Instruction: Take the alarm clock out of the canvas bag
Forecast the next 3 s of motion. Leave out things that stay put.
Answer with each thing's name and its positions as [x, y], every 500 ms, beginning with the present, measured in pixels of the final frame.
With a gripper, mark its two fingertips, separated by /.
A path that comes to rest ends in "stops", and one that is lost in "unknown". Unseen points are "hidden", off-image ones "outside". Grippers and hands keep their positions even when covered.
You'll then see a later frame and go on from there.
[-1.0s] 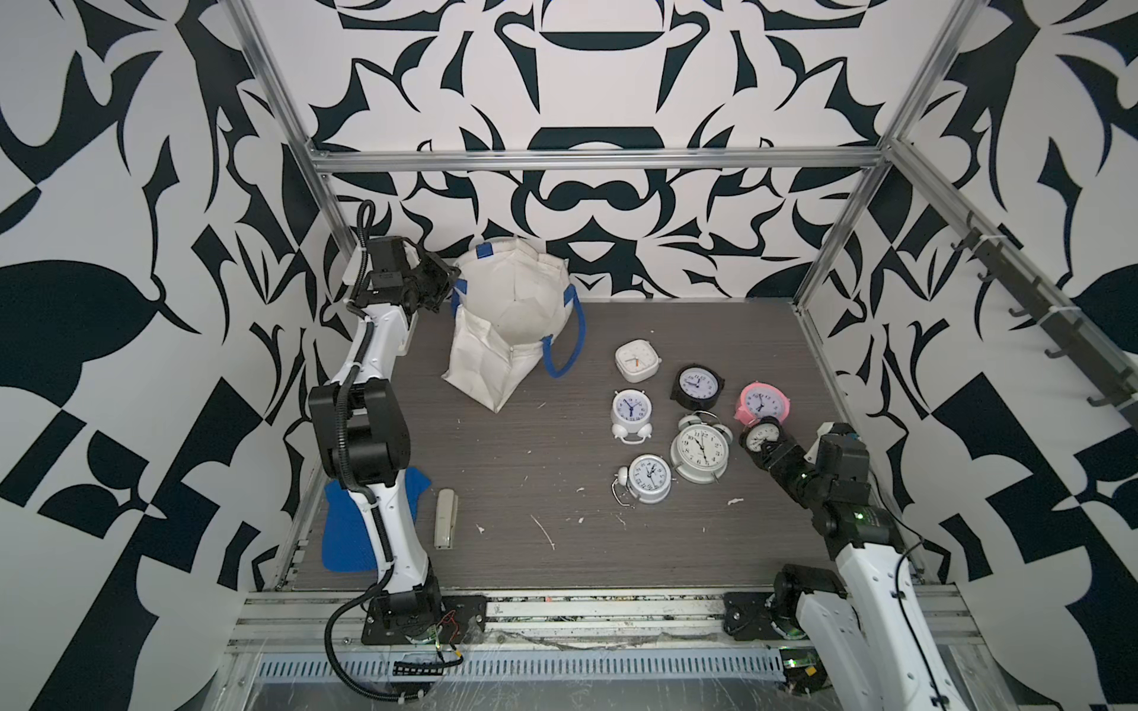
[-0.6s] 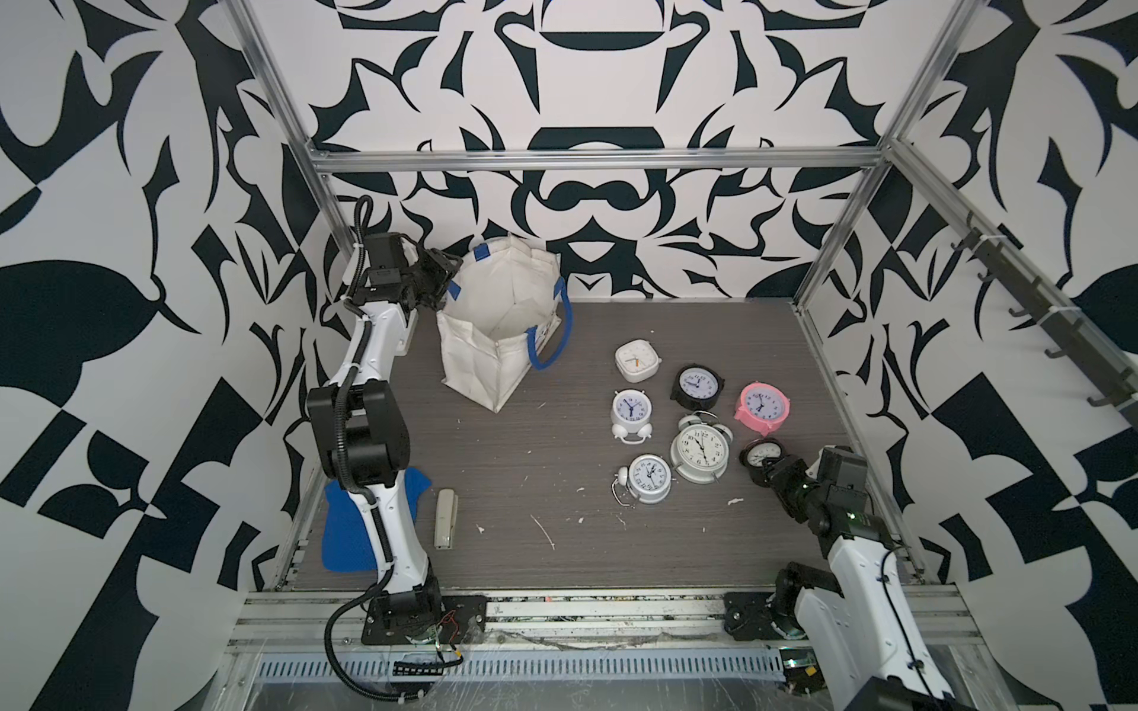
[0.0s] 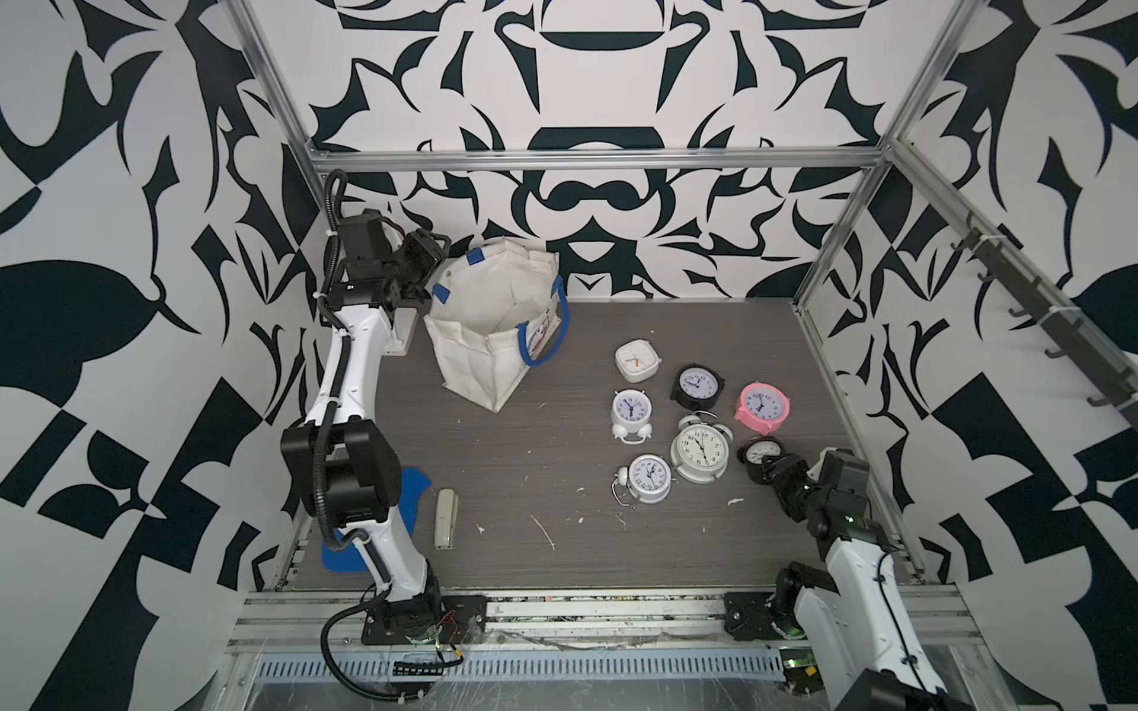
left gripper: [448, 238]/[441, 260] [448, 244]/[441, 263] [434, 260]/[429, 279] [421, 281]/[423, 300] [408, 313]/[419, 332] [402, 376]/[426, 401] [421, 401]/[441, 426]
right gripper: [759, 469]/[782, 453] [757, 467]/[781, 453] [756, 466]/[779, 451] [755, 464]/[777, 450] [755, 449]/[773, 434] [753, 401]/[759, 381] [731, 417]/[737, 402]

